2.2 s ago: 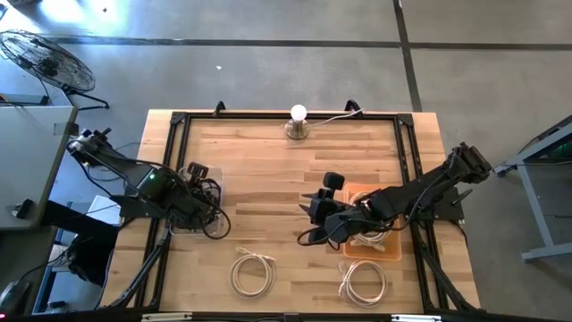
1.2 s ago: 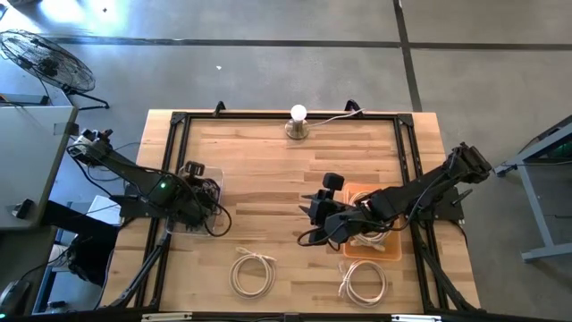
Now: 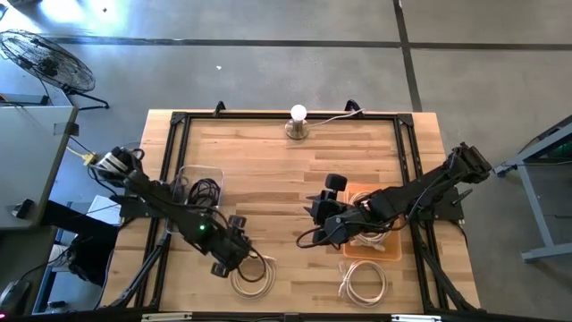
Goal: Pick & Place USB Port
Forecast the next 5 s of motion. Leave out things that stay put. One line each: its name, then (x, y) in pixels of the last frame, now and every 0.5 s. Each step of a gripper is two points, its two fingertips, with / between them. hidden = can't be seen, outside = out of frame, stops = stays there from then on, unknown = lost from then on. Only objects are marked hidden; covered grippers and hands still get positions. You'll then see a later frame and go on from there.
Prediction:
coiled white cable: (253, 274) (253, 274) (253, 274) (252, 274) (256, 270) (266, 260) stops
robot's left gripper: (244, 243)/(240, 254) (249, 249)/(246, 260) (251, 249)/(247, 261) (254, 252)/(250, 263) (261, 261)/(260, 263) (278, 237)/(277, 239) (278, 230)/(278, 232) (277, 235)/(276, 237) stops
robot's right gripper: (305, 207)/(307, 199) (305, 207)/(307, 199) (305, 207)/(307, 200) (303, 211)/(305, 203) (302, 218)/(303, 210) (317, 284)/(312, 277) (310, 269)/(308, 261) (307, 279)/(301, 268) (289, 266)/(286, 266) (287, 261)/(284, 260) (284, 258)/(280, 256)

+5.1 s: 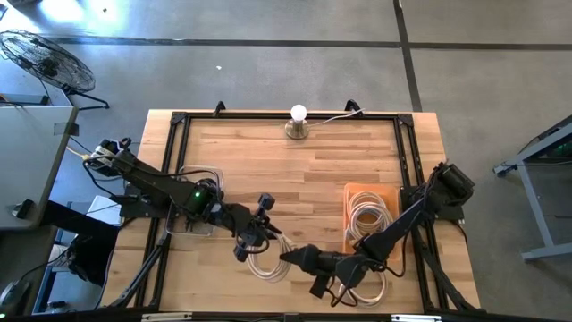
coiled white cable: (270, 258) (270, 255) (271, 246) (288, 218) (309, 218) (338, 183) (362, 155) (358, 199) (361, 241) (368, 236) (368, 235)
robot's left gripper: (281, 236)/(280, 238) (280, 235)/(279, 237) (282, 230)/(280, 235) (280, 227)/(277, 237) (259, 225)/(258, 234) (253, 223)/(252, 231) (253, 223)/(252, 231) stops
robot's right gripper: (283, 258)/(280, 256) (281, 250)/(280, 249) (282, 241)/(282, 241) (296, 220)/(296, 219) (327, 216)/(328, 214) (358, 201)/(359, 199) (384, 152)/(385, 151) (369, 193)/(369, 192) (374, 227)/(373, 225) (384, 229)/(385, 227) (382, 231)/(383, 230)

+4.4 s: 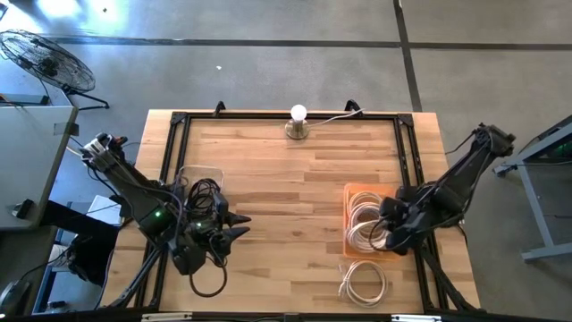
robot's right gripper: (383, 227)/(383, 225) (383, 232)/(384, 230) (373, 223)/(376, 218) (358, 225)/(362, 210) (353, 231)/(355, 215) (348, 279)/(343, 263) (356, 312)/(349, 294) (355, 314)/(354, 297) (360, 303)/(363, 287) stops

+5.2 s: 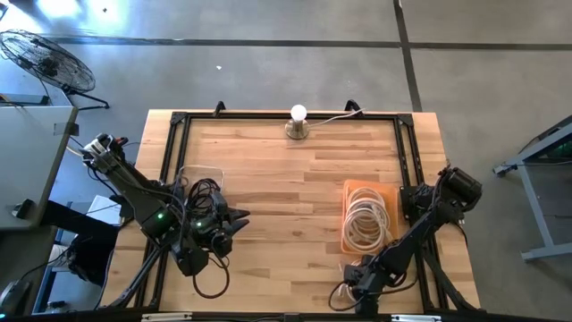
coiled white cable: (363, 282) (358, 279) (355, 253) (360, 220) (366, 219) (370, 217) (366, 221) (367, 222) (368, 226) stops
robot's left gripper: (250, 214)/(249, 221) (250, 213)/(249, 221) (250, 213)/(249, 221) (250, 214)/(249, 221) (249, 215)/(248, 223) (249, 218)/(248, 226) (249, 218)/(248, 226) (250, 219)/(249, 227) (247, 208)/(247, 215) (245, 202)/(245, 203) (249, 171)/(249, 171)
robot's right gripper: (358, 301)/(360, 290) (359, 295)/(359, 295) (347, 298)/(347, 297) (353, 230)/(353, 230) (362, 227)/(363, 227) (368, 232)/(369, 229) (362, 241)/(365, 233) (367, 239)/(371, 230) (351, 226)/(354, 219) (335, 212)/(335, 212) (323, 180)/(323, 180)

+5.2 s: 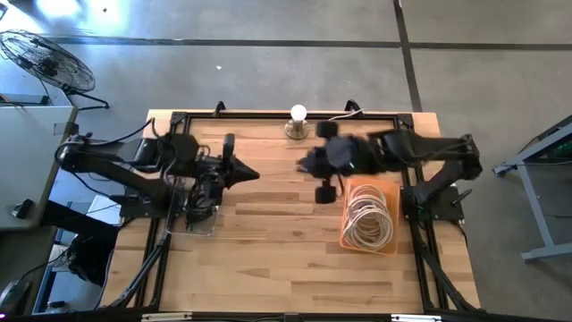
robot's left gripper: (260, 176)/(260, 176) (261, 178)/(261, 178) (244, 172)/(244, 172) (229, 177)/(229, 178) (229, 182)/(229, 182) (231, 186)/(231, 186) (231, 184)/(231, 184) (231, 169)/(231, 169) (231, 166)/(231, 166) (232, 171)/(232, 171) (226, 170)/(226, 170)
robot's right gripper: (302, 167)/(302, 167) (282, 171)/(282, 171) (326, 170)/(326, 170) (349, 179)/(349, 179) (348, 182)/(348, 182) (356, 186)/(356, 185) (356, 182)/(356, 182) (357, 173)/(357, 173) stops

